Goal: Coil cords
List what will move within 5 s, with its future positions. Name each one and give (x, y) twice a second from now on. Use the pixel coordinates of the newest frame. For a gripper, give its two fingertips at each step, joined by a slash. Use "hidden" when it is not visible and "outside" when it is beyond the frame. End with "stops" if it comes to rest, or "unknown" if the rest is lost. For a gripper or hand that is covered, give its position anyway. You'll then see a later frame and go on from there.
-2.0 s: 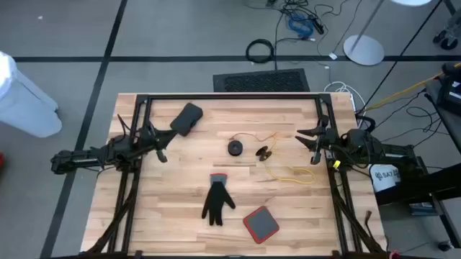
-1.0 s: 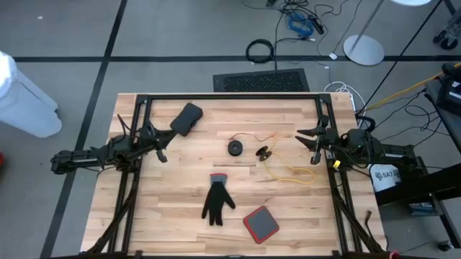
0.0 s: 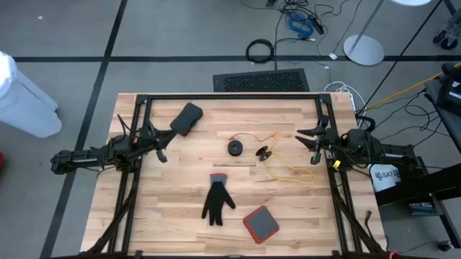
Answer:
robot's right gripper: (295, 136)/(296, 132) (295, 136)/(296, 132) (295, 136)/(296, 132) (295, 136)/(296, 132) (295, 136)/(296, 132) (295, 136)/(296, 132) (295, 136)/(296, 132) (295, 136)/(296, 132) (295, 136)/(296, 132) (295, 136)/(296, 132) (305, 127)/(305, 123)

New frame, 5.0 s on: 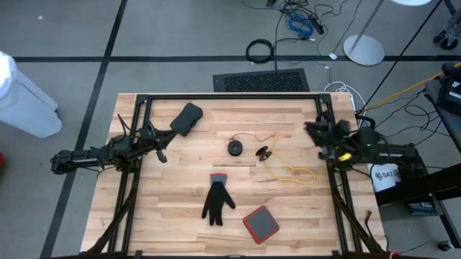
robot's right gripper: (305, 127)/(305, 123) (265, 135)/(264, 129) (260, 158)/(260, 154) (260, 142)/(260, 136) (262, 132)/(262, 126) (273, 157)/(273, 152) (260, 141)/(260, 136) (265, 136)/(265, 129) (261, 143)/(260, 138) (272, 150)/(272, 145) (273, 148)/(274, 144)

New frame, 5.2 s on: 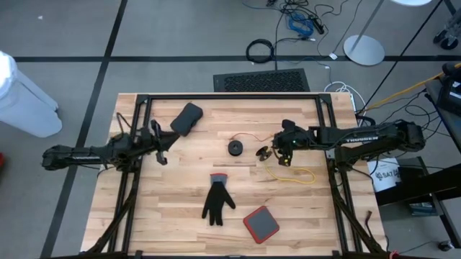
black spool: (264, 153) (264, 153) (264, 153) (264, 153) (262, 154) (255, 155) (247, 157) (242, 158) stops
yellow cord: (286, 167) (286, 167) (286, 167) (286, 167) (284, 167) (276, 165) (268, 164) (263, 163) stops
robot's left gripper: (181, 134)/(182, 137) (189, 147)/(189, 151) (190, 143)/(191, 149) (193, 146)/(193, 152) (194, 148)/(195, 154) (204, 149)/(204, 156) (230, 152)/(231, 159) (235, 153)/(236, 160) (238, 154)/(239, 157) (239, 156)/(239, 156) (234, 150)/(234, 150)
robot's right gripper: (270, 147)/(271, 142) (267, 151)/(267, 147) (267, 151)/(268, 147) (267, 153)/(267, 148) (263, 156)/(263, 153) (250, 157)/(250, 157) (245, 157)/(245, 157) (244, 161)/(244, 161) (245, 162)/(245, 162) (248, 162)/(247, 159) (252, 164)/(252, 157)

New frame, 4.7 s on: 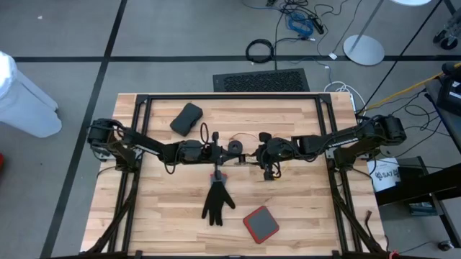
black spool: (242, 158) (239, 155) (236, 153) (233, 156) (232, 155) (234, 149) (238, 143) (242, 136) (243, 133) (243, 132) (242, 135)
yellow cord: (263, 163) (259, 162) (255, 161) (254, 162) (251, 158) (249, 154) (248, 152) (246, 150) (245, 149) stops
robot's left gripper: (238, 155)/(238, 155) (232, 149)/(232, 149) (231, 148)/(231, 148) (230, 150)/(230, 150) (225, 156)/(225, 156) (227, 142)/(227, 142) (228, 138)/(228, 138) (238, 135)/(238, 135) (240, 128)/(240, 128) (241, 128)/(241, 128) (233, 132)/(233, 132)
robot's right gripper: (250, 162)/(250, 156) (252, 164)/(252, 157) (253, 164)/(253, 158) (254, 162)/(254, 159) (250, 156)/(250, 156) (242, 154)/(242, 154) (240, 153)/(240, 153) (235, 151)/(235, 151) (238, 144)/(238, 144) (241, 139)/(241, 139) (242, 137)/(242, 136)

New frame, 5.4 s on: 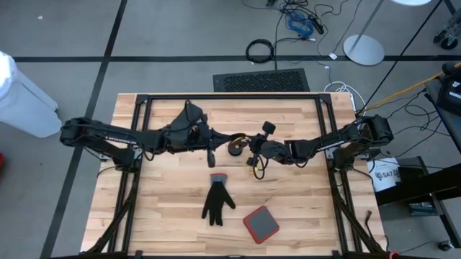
black spool: (239, 140) (226, 150) (225, 150) (234, 134) (241, 125) (245, 124) (242, 129) (238, 139) (236, 147) (234, 151) (230, 154)
yellow cord: (245, 149) (239, 153) (238, 153) (238, 146) (236, 142) (237, 141) (237, 144) (236, 151) (236, 155) stops
robot's left gripper: (232, 137)/(232, 137) (222, 147)/(222, 147) (221, 147)/(221, 147) (231, 131)/(231, 131) (235, 122)/(235, 122) (240, 124)/(240, 124) (232, 124)/(232, 124) (233, 136)/(233, 136) (232, 142)/(232, 142) (231, 146)/(231, 146) (227, 148)/(227, 148)
robot's right gripper: (245, 137)/(246, 136) (243, 143)/(244, 141) (238, 149)/(238, 149) (232, 145)/(232, 145) (234, 136)/(234, 136) (234, 137)/(234, 136) (235, 144)/(236, 143) (234, 155)/(234, 154) (237, 162)/(237, 161) (238, 162)/(239, 162) (242, 150)/(242, 150)

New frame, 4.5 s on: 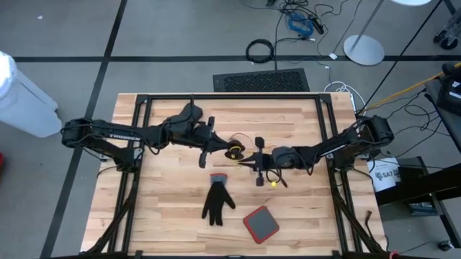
black spool: (234, 151) (230, 154) (233, 144) (236, 135) (239, 129) (242, 123) stops
yellow cord: (236, 156) (237, 155) (238, 149) (238, 144) (238, 141) (239, 138) (239, 136) (238, 138) (235, 141) (232, 145) (231, 147)
robot's left gripper: (231, 146)/(231, 146) (227, 148)/(227, 148) (226, 139)/(226, 139) (233, 131)/(233, 131) (236, 125)/(236, 125) (236, 120)/(236, 120) (238, 118)/(238, 118) (235, 115)/(235, 115) (236, 118)/(236, 118) (237, 120)/(237, 120) (238, 121)/(238, 121)
robot's right gripper: (238, 162)/(239, 162) (242, 150)/(242, 150) (242, 146)/(242, 146) (240, 143)/(240, 143) (237, 138)/(237, 138) (237, 135)/(237, 135) (237, 138)/(238, 137) (237, 140)/(237, 139) (234, 150)/(234, 149) (229, 153)/(231, 147) (230, 147)/(232, 141)

